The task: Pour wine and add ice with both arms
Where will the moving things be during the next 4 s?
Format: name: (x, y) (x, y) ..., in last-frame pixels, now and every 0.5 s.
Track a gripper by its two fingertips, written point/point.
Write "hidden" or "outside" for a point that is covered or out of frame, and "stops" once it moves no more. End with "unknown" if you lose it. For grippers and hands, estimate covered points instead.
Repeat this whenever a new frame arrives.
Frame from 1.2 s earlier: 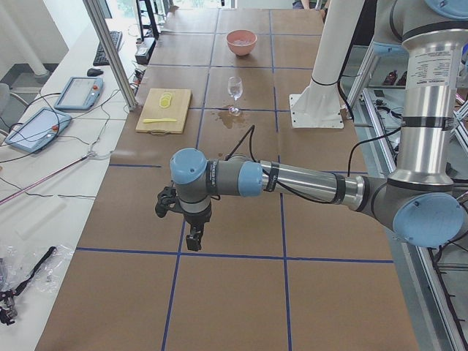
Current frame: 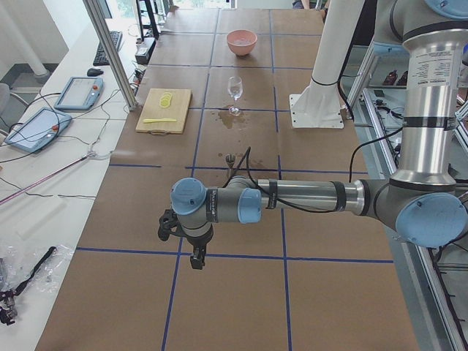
robot's left gripper: (202, 264)/(209, 237) (202, 263)/(208, 237) (202, 263)/(208, 237) (201, 263)/(208, 236) (200, 261)/(206, 235) (195, 255)/(202, 229) stops

